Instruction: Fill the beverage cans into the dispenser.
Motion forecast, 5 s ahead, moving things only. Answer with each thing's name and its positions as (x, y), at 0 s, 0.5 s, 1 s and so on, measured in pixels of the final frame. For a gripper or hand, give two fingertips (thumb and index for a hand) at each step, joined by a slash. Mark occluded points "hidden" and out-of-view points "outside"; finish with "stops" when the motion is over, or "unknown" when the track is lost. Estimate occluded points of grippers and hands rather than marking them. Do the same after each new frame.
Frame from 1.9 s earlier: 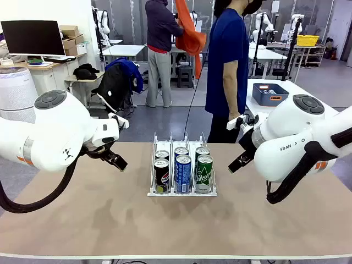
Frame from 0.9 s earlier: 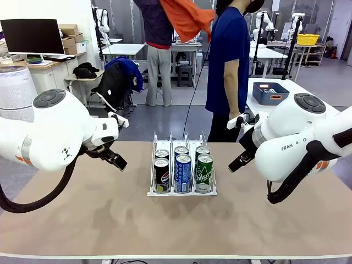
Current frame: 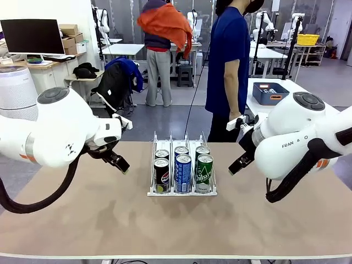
robot's left gripper: (125, 172)/(108, 160) (119, 163)/(108, 154) (102, 143)/(99, 131) (104, 149)/(101, 136) (92, 114)/(100, 105) (83, 84)/(91, 75) (88, 83)/(92, 75) (85, 78)/(90, 71) stops
robot's right gripper: (246, 162)/(229, 174) (245, 166)/(231, 174) (252, 139)/(249, 147) (253, 138)/(251, 146) (246, 95)/(248, 93) (255, 58)/(255, 59) (260, 48)/(257, 54) (263, 45)/(260, 52) (271, 30)/(269, 39) (271, 25)/(269, 34) (273, 24)/(270, 32)

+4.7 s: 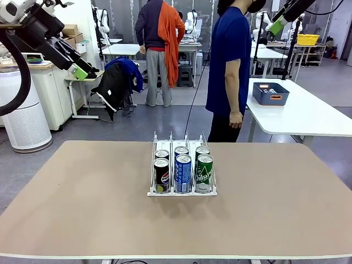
robot's left gripper: (85, 78)/(91, 71) (90, 70)/(94, 63) (96, 51)/(99, 46) (100, 47)/(99, 42) (105, 26)/(92, 24) (108, 18)/(93, 17) (108, 18)/(93, 16) (108, 18)/(94, 16) (106, 19)/(93, 18) (100, 13)/(88, 13) (99, 9)/(87, 8)
robot's right gripper: (272, 24)/(269, 33) (276, 24)/(274, 32) (286, 17)/(284, 24) (290, 13)/(287, 19) (290, 12)/(287, 18) (298, 1)/(293, 6) outside/(293, 6) outside/(293, 5) (300, 1)/(296, 6) outside outside

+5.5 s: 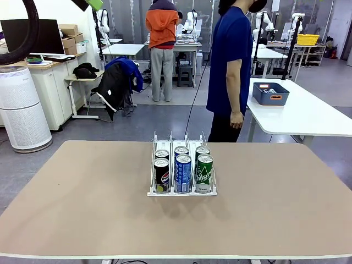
blue Pocari Sweat can: (269, 92) (269, 92) (269, 92) hidden hidden (263, 87) (233, 95) (206, 96) (179, 97) (172, 101) (176, 100)
gray-blue plastic basket: (271, 94) (271, 94) (271, 94) (270, 94) (269, 95) (262, 88) (235, 97) (207, 99) (180, 100) (174, 104) (179, 104)
hand on the left: (243, 124)/(240, 128) (243, 124)/(240, 128) (243, 124)/(240, 128) (258, 106)/(255, 112) (276, 94)/(273, 102) (258, 88)/(255, 96) (218, 94)/(215, 103) (184, 93)/(180, 101) (150, 93)/(146, 100) (142, 96)/(138, 103) (145, 94)/(141, 102)
hand on the right: outside outside outside outside (264, 84)/(268, 85) (266, 77)/(270, 79) (251, 89)/(255, 89) (230, 90)/(235, 93) (209, 91)/(215, 97) (205, 95)/(211, 101) (208, 93)/(216, 105)

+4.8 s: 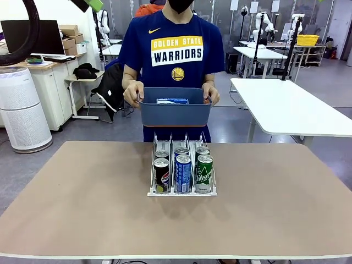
blue Pocari Sweat can: (172, 103) (178, 98) (179, 94) (177, 90) (164, 61) (135, 53) (117, 61) (113, 64) (114, 65) (118, 64) (117, 63)
gray-blue plastic basket: (175, 107) (181, 102) (182, 99) (180, 96) (180, 93) (180, 92) (177, 92) (174, 95) (176, 96) (179, 95) (181, 95)
hand on the left: (142, 98)/(137, 106) (152, 92)/(151, 98) (165, 91)/(170, 94) (168, 90)/(175, 91) (162, 68)/(168, 71) (142, 56)/(135, 63) (127, 59)/(109, 69) (122, 62)/(104, 71) (124, 62)/(105, 71) (128, 61)/(108, 70) (128, 59)/(109, 70)
hand on the right: (206, 97)/(212, 104) (208, 89)/(217, 104) (208, 85)/(217, 98) (206, 83)/(215, 95) (205, 81)/(215, 93) (205, 80)/(215, 92) (203, 81)/(212, 93) (201, 83)/(210, 96) (202, 83)/(212, 96) (206, 82)/(215, 95) (208, 82)/(217, 96)
robot's left gripper: (100, 9)/(88, 8) (100, 9)/(88, 8) (100, 9)/(88, 8) (100, 9)/(88, 8) (100, 9)/(88, 8) (100, 9)/(88, 8) (100, 9)/(88, 8) (100, 9)/(88, 8) (100, 9)/(88, 8) (100, 9)/(88, 8) (98, 24)/(86, 17)

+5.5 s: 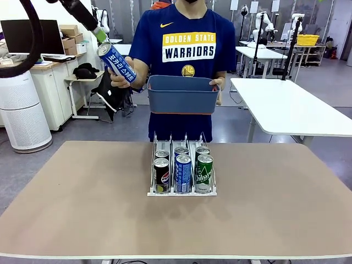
robot's left gripper: (103, 39)/(92, 28) (110, 50)/(98, 39) (110, 52)/(99, 41) (112, 59)/(101, 48) (113, 62)/(102, 51) (116, 62)/(103, 52) (115, 62)/(106, 55) stops

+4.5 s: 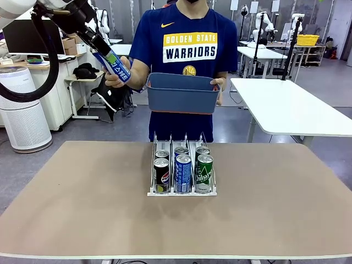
blue Pocari Sweat can: (112, 63) (112, 63) (111, 63) (112, 64) (112, 64) (112, 65) (136, 86) (145, 96) (147, 101) (164, 128) (181, 151)
gray-blue plastic basket: (183, 93) (182, 93) (181, 92) (178, 91) (172, 92) (174, 89) (179, 88) (181, 86) (181, 86) stops
hand on the left: (123, 57)/(104, 69) (123, 58)/(104, 69) (121, 62)/(105, 75) (117, 81)/(115, 98) (136, 81)/(143, 100) (139, 76)/(145, 95) (145, 74)/(149, 92) (146, 73)/(151, 90) (147, 73)/(152, 90) outside outside
hand on the right: (211, 82)/(220, 96) (211, 82)/(219, 96) (210, 82)/(218, 95) (206, 81)/(215, 95) (200, 80)/(209, 94) (203, 76)/(212, 91) (212, 75)/(215, 90) (214, 73)/(217, 88) (213, 73)/(218, 87) stops
robot's left gripper: (114, 61)/(106, 55) (114, 61)/(106, 55) (114, 62)/(107, 56) (114, 63)/(107, 57) (114, 63)/(107, 57) (114, 63)/(107, 57) (142, 82)/(131, 79) (153, 93)/(142, 90) (151, 94)/(140, 91) (169, 120)/(156, 116) (191, 147)/(177, 141)

